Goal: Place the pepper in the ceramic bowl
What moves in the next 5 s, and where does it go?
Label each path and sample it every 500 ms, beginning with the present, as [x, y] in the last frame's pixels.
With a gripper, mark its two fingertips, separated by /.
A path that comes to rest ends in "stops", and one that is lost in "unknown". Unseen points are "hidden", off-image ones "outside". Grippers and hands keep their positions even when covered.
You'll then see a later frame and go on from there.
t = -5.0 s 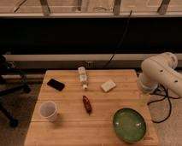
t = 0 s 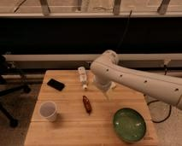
robot's right gripper: [108, 100]/[92, 86] [105, 100]/[89, 87] [102, 101]/[86, 89] [99, 101]/[83, 90] [96, 102]/[81, 91] [95, 104]/[80, 93] [94, 106]/[79, 95] [94, 107]/[79, 96] [94, 107]/[79, 96] [95, 107]/[79, 99] [95, 108]/[79, 101]

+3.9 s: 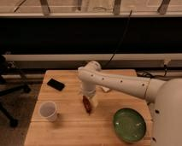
red pepper: [87, 105] [87, 105] [87, 105] [89, 104] [91, 103] [92, 101] [94, 100] [96, 99] [98, 97] [102, 99] [106, 100]
robot's right gripper: [94, 107]/[79, 96] [95, 107]/[79, 98] [95, 108]/[78, 100] [94, 109]/[80, 103] [90, 108]/[84, 106] [88, 106]/[87, 105] [89, 104]/[88, 104] [94, 101]/[93, 101] [98, 99]/[97, 99] [102, 99]/[101, 99] [107, 101]/[106, 100]

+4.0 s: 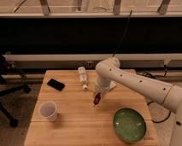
red pepper: [98, 97] [102, 99] [106, 100] [110, 102] [114, 103] [116, 105] [118, 106] [120, 107] [121, 108] [123, 109] [127, 112]
robot's right gripper: [98, 99]/[97, 99] [102, 99]/[101, 99] [107, 101]/[106, 100] [111, 103]/[110, 103] [114, 105]/[113, 105] [117, 107]/[116, 107] [119, 108]/[118, 108] [120, 109]/[119, 108] [121, 110]/[120, 109] [123, 111]/[120, 109] [133, 117]/[119, 108]

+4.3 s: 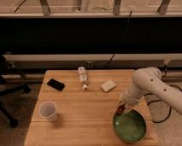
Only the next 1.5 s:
red pepper: [121, 109] [125, 110] [128, 113] [128, 124]
robot's right gripper: [121, 110]/[120, 109] [129, 115]/[120, 108] [137, 121]/[118, 107] [138, 124]/[119, 110]

